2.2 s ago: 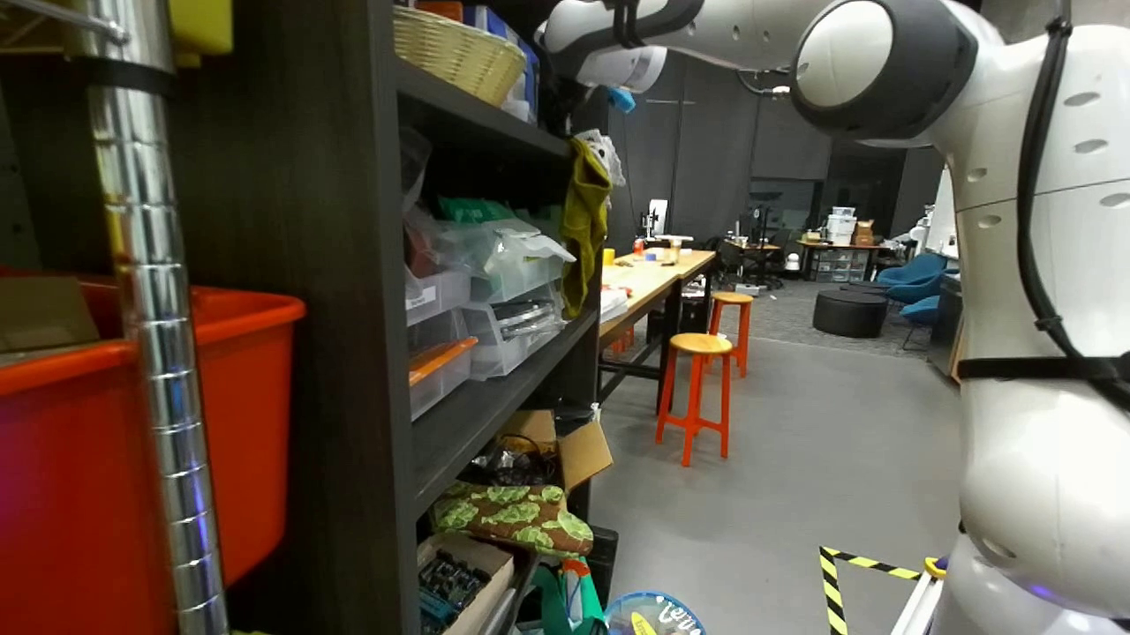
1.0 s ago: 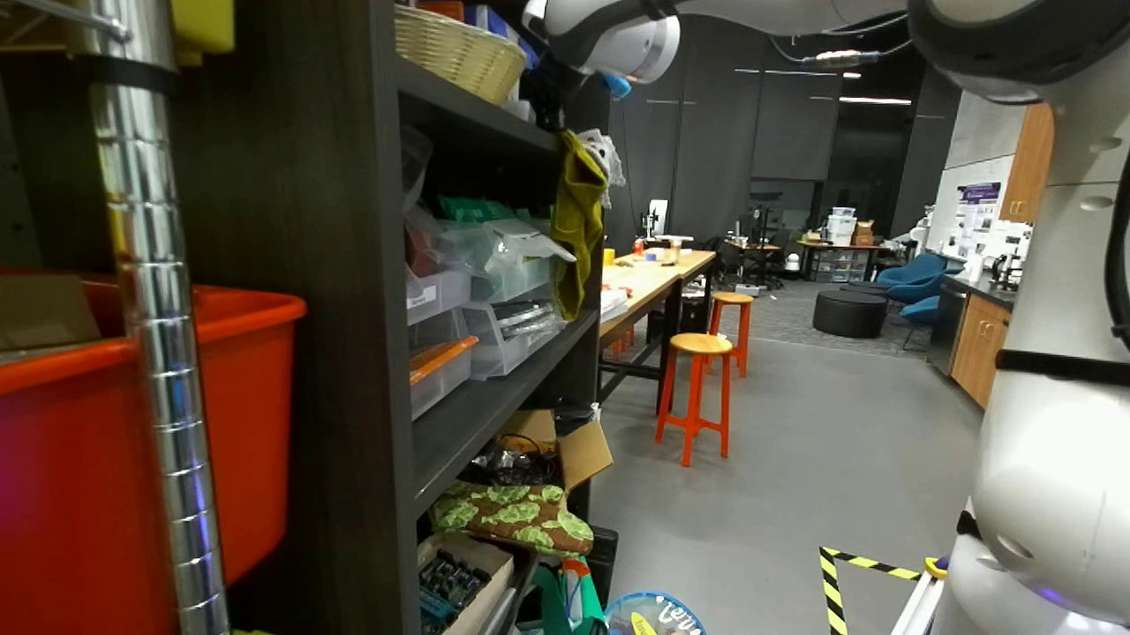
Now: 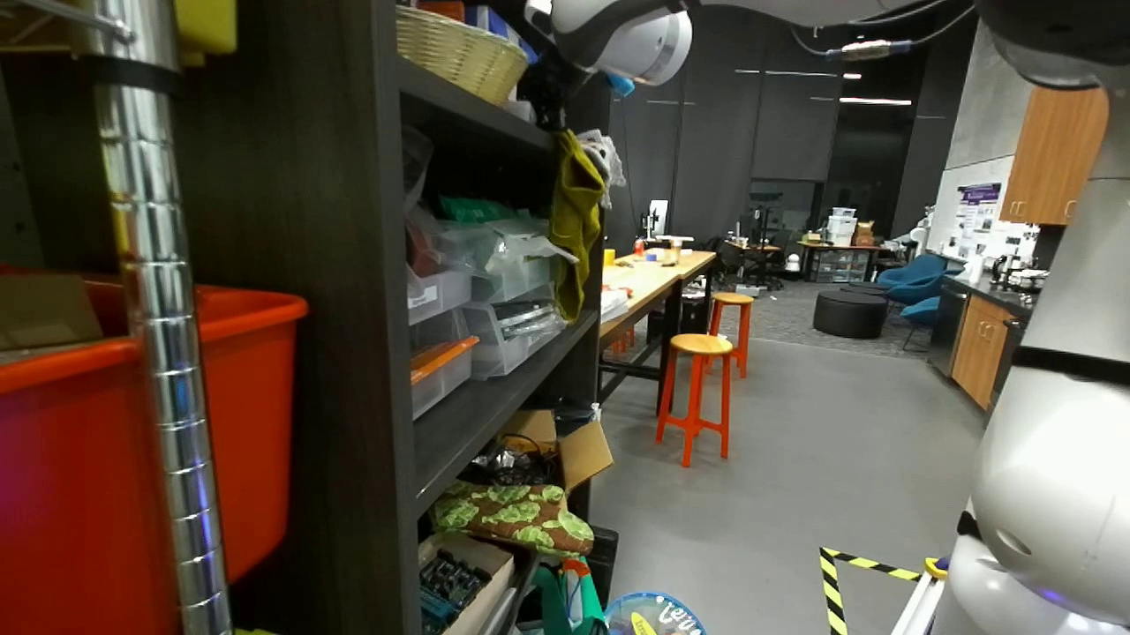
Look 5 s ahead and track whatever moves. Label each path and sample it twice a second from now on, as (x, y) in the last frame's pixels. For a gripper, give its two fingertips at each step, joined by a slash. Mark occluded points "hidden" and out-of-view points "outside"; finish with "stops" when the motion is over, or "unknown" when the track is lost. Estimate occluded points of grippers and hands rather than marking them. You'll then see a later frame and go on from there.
gripper: (516, 134)/(516, 136) (528, 138)/(529, 139) (556, 142)/(556, 143) (573, 145)/(573, 146) (568, 143)/(568, 144) (543, 144)/(544, 144) (531, 142)/(531, 143) (529, 141)/(530, 142) (521, 137)/(521, 139) stops

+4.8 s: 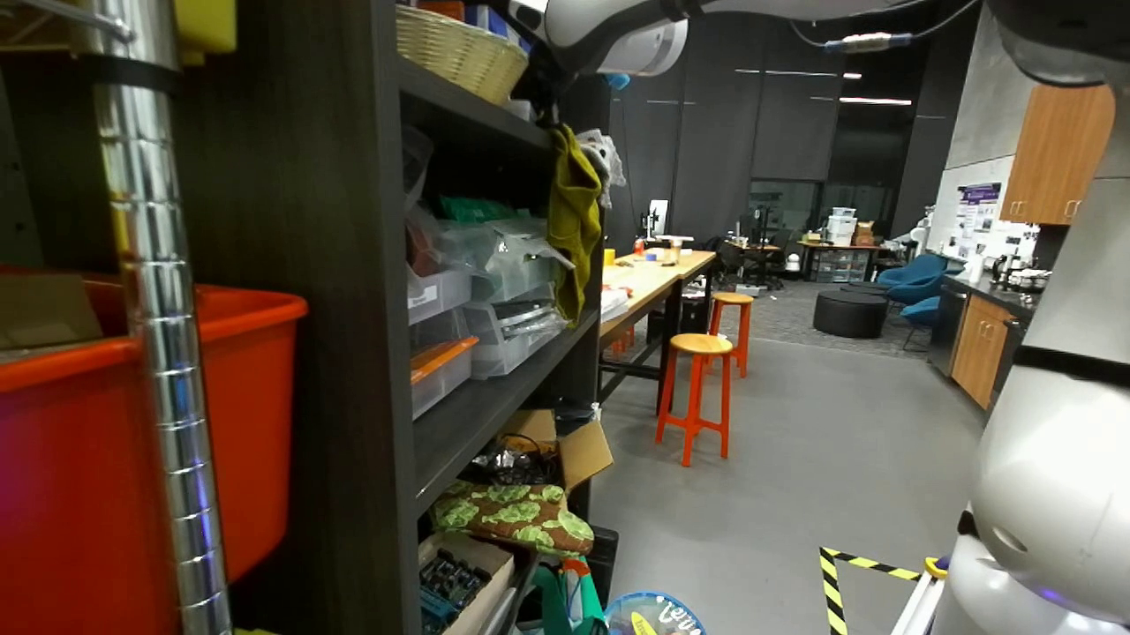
olive yellow cloth: (574, 215) (572, 212) (579, 197) (597, 158) (602, 106) (588, 78) (579, 62) (578, 62) (572, 80) (562, 114) (561, 123)
gripper: (512, 133)/(512, 134) (528, 128)/(528, 130) (570, 101)/(570, 102) (600, 61)/(600, 62) outside outside outside outside outside outside outside

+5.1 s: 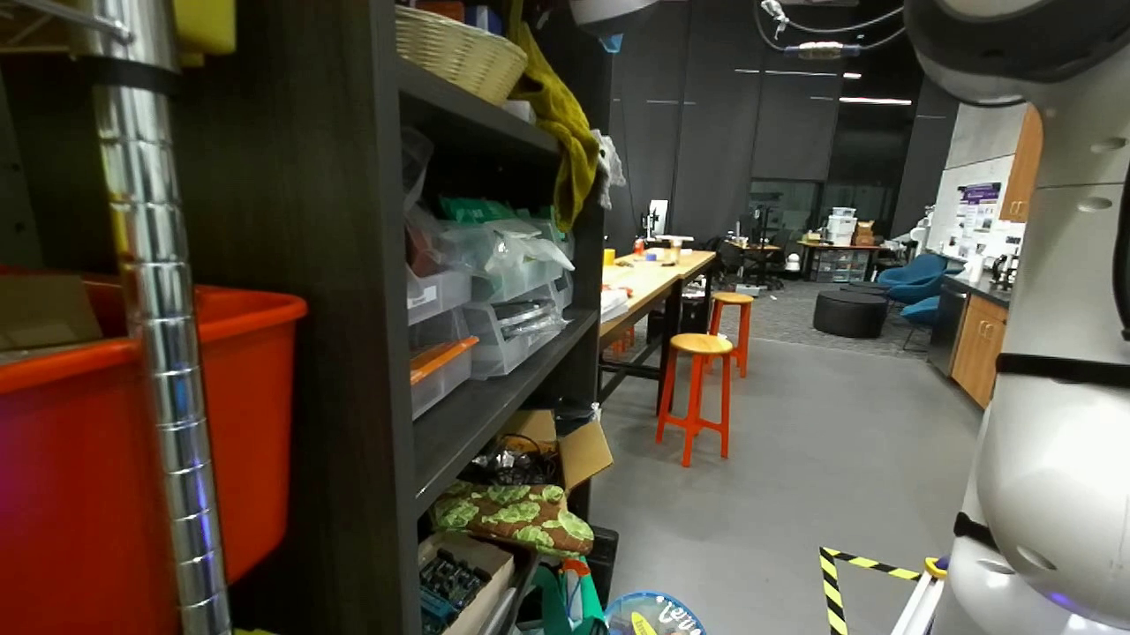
olive yellow cloth: (561, 123) (566, 136) (570, 155) (576, 186) (582, 177) (600, 133) (610, 91) (610, 53) (610, 37) (594, 45) (595, 49)
gripper: outside (515, 31)/(515, 33) (535, 81)/(535, 82) (541, 106)/(541, 108) (551, 94)/(551, 96) (605, 30)/(605, 32) outside outside outside outside outside

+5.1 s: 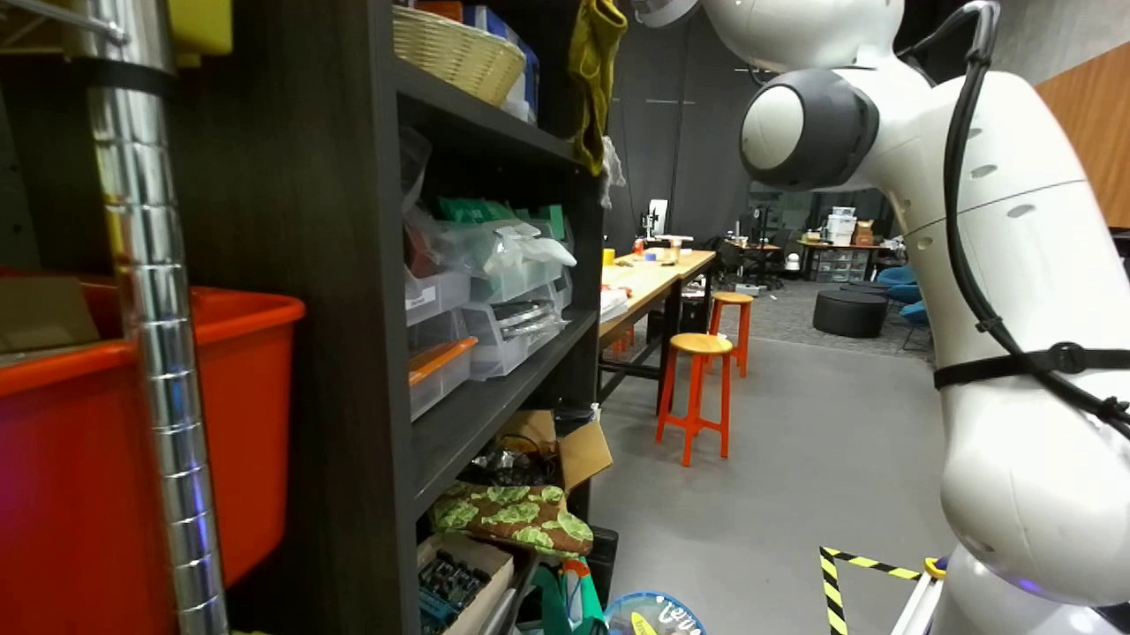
olive yellow cloth: (595, 49) (597, 33) (587, 26) (584, 28) (584, 33) (584, 46) (584, 60) (592, 85) (600, 113) (610, 131) (610, 134)
gripper: outside outside outside outside outside outside outside outside (615, 19)/(614, 19) (622, 43)/(621, 44) (590, 47)/(589, 48)

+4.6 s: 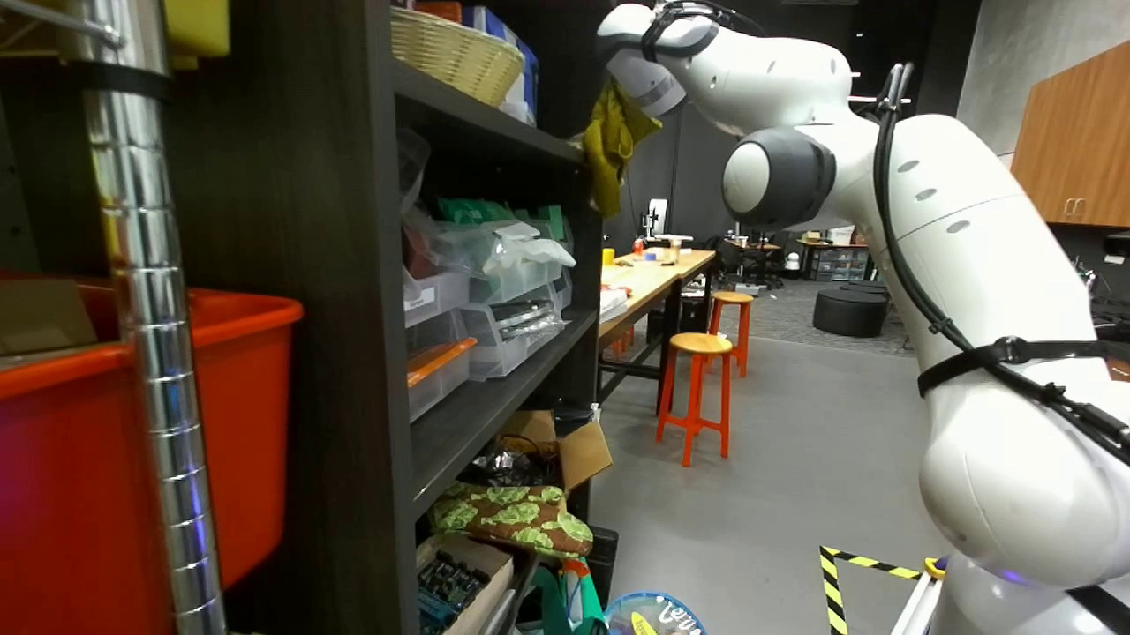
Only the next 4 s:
olive yellow cloth: (613, 134) (609, 134) (601, 128) (592, 122) (591, 126) (591, 130) (592, 139) (594, 148) (595, 155)
gripper: (618, 45)/(617, 46) (582, 46)/(581, 47) (556, 37)/(555, 38) (528, 37)/(528, 38) (527, 30)/(527, 31) (539, 30)/(539, 31) (538, 57)/(538, 58) (533, 71)/(533, 72) (528, 85)/(528, 87)

